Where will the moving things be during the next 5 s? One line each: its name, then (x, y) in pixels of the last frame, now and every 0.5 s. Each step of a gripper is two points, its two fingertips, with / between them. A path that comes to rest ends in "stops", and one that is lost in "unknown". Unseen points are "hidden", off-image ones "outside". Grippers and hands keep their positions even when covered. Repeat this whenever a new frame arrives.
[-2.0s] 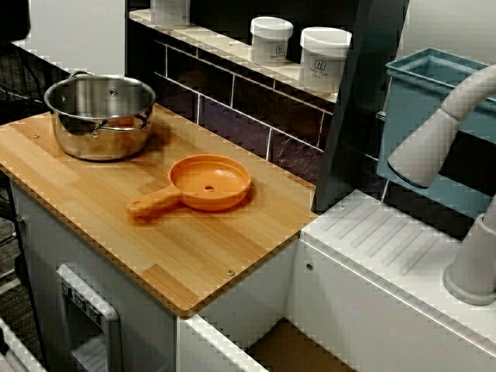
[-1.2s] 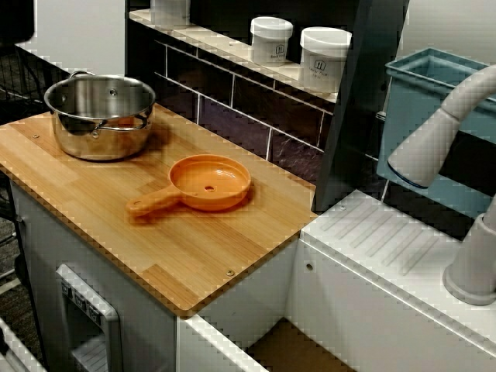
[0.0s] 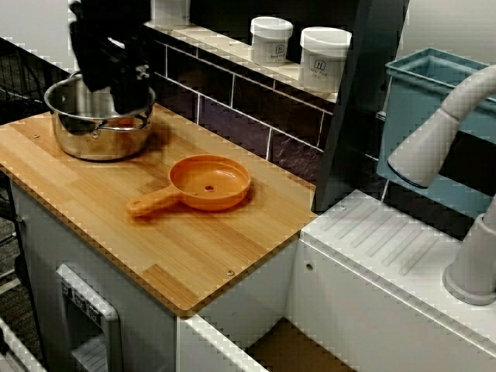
black robot gripper: (96, 88)/(130, 111) (136, 93)/(167, 113) (142, 81)/(173, 101) (119, 122)/(150, 144) (114, 155)/(144, 178) (128, 165)/(156, 189) (134, 172)/(162, 195) (138, 182)/(166, 208) (141, 194)/(169, 222) (147, 202)/(165, 218) (149, 202)/(160, 211)

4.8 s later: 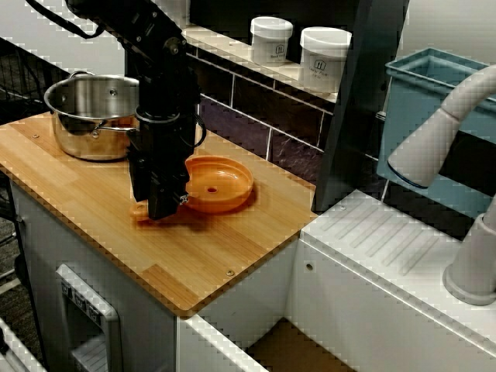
orange toy frying pan: (201, 188) (197, 175) (193, 149) (189, 120) (187, 94) (186, 67) (187, 53) (191, 57) (195, 61) (214, 75) (229, 77)
black robot gripper: (151, 208)/(163, 216) (145, 193)/(157, 202) (136, 168)/(148, 176) (128, 139)/(139, 148) (123, 111)/(134, 119) (119, 83)/(129, 90) (117, 67)/(124, 73) (120, 68)/(120, 73) (123, 69)/(115, 74) (143, 75)/(132, 79) (161, 69)/(150, 72)

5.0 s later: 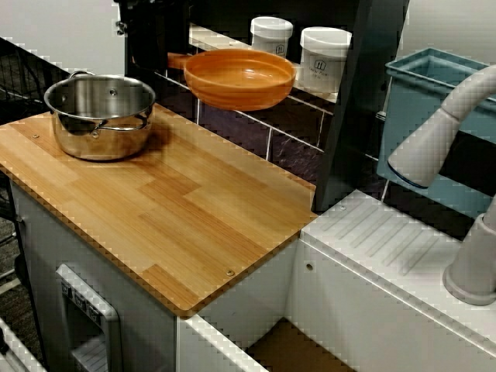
orange toy frying pan: (229, 77) (230, 75) (232, 75) (234, 76) (231, 68) (229, 60) (229, 52) (224, 55) (208, 73) (182, 74) (156, 76)
black robot gripper: (161, 69)/(150, 72) (164, 66)/(152, 69) (167, 66)/(154, 69) (168, 69)/(156, 73) (164, 66)/(153, 71) (160, 62)/(150, 69) (161, 59)/(151, 66) (153, 59)/(146, 64) (139, 74)/(145, 80) (119, 77)/(127, 80) (99, 79)/(109, 81)

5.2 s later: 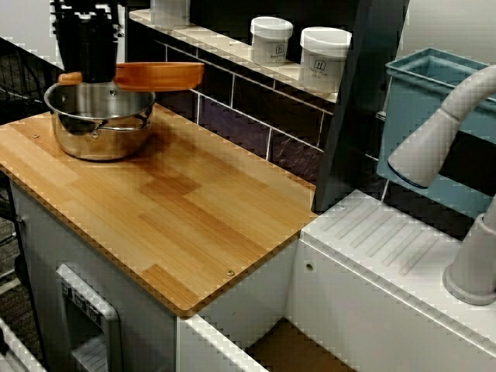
orange toy frying pan: (146, 77) (127, 48) (112, 18) (103, 8) (102, 11) (126, 29) (165, 72) (181, 111) (185, 141) (187, 166) (178, 177)
black robot gripper: (91, 80)/(102, 81) (67, 52)/(77, 52) (52, 22)/(62, 20) (47, 11)/(57, 7) (47, 11)/(57, 8) (68, 37)/(78, 35) (105, 84)/(116, 86) (122, 124)/(134, 130) (128, 156)/(139, 163) (131, 183)/(143, 191) (124, 192)/(135, 200)

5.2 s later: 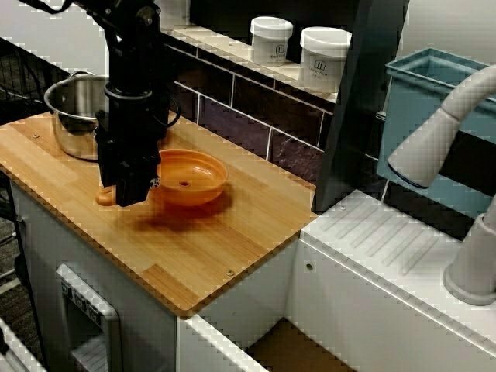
orange toy frying pan: (174, 181) (168, 190) (164, 196) (164, 196) (164, 196) (164, 196) (164, 196) (164, 196) (163, 196) (160, 192) (148, 176)
black robot gripper: (121, 195)/(133, 204) (113, 184)/(134, 202) (125, 175)/(152, 200) (167, 169)/(195, 196) (183, 178)/(210, 205) (186, 185)/(212, 211) (184, 189)/(210, 215) (182, 193)/(208, 218) (183, 199)/(204, 219) (185, 204)/(195, 212) (175, 184)/(184, 192)

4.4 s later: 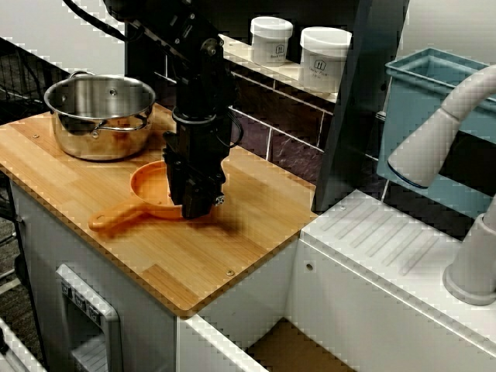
orange toy frying pan: (162, 195) (150, 179) (142, 153) (145, 126) (152, 111) (160, 101) (165, 95) (176, 95) (176, 99) (171, 105) (159, 105)
black robot gripper: (188, 208)/(197, 216) (177, 188)/(186, 196) (169, 158)/(179, 165) (170, 126)/(179, 132) (174, 106)/(182, 111) (178, 93)/(183, 96) (183, 91)/(186, 94) (189, 100)/(187, 105) (182, 111)/(175, 117) (171, 128)/(163, 134) (165, 133)/(157, 139)

